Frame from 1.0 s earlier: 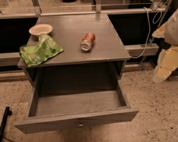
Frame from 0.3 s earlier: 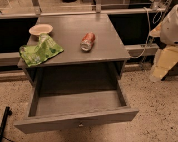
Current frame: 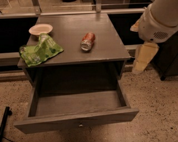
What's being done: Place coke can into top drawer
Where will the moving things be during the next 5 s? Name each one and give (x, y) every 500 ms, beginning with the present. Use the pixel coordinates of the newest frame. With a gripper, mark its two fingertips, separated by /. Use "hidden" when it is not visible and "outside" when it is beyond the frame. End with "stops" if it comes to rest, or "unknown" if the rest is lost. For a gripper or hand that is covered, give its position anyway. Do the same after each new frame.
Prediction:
robot gripper: (130, 29)/(136, 73) (117, 26)/(125, 69) (105, 31)/(121, 70) (91, 39)/(117, 71) (88, 43)/(119, 70) (87, 42)/(121, 67) (85, 36)/(119, 54) (81, 32)/(115, 44) (76, 35)/(107, 43) (78, 37)/(103, 44) (82, 42)/(95, 45)

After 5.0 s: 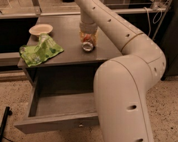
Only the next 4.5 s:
red coke can: (88, 42) (85, 43) (83, 42) (84, 59) (86, 71) (88, 79) (89, 89) (89, 96) (89, 96) (87, 97)
robot gripper: (82, 42)/(95, 45) (78, 42)/(92, 47) (76, 39)/(90, 47) (76, 55)/(91, 64) (78, 66)/(92, 74) (81, 75)/(95, 81) (81, 85)/(95, 90) (81, 93)/(95, 96) (82, 93)/(95, 96) (80, 92)/(94, 95)

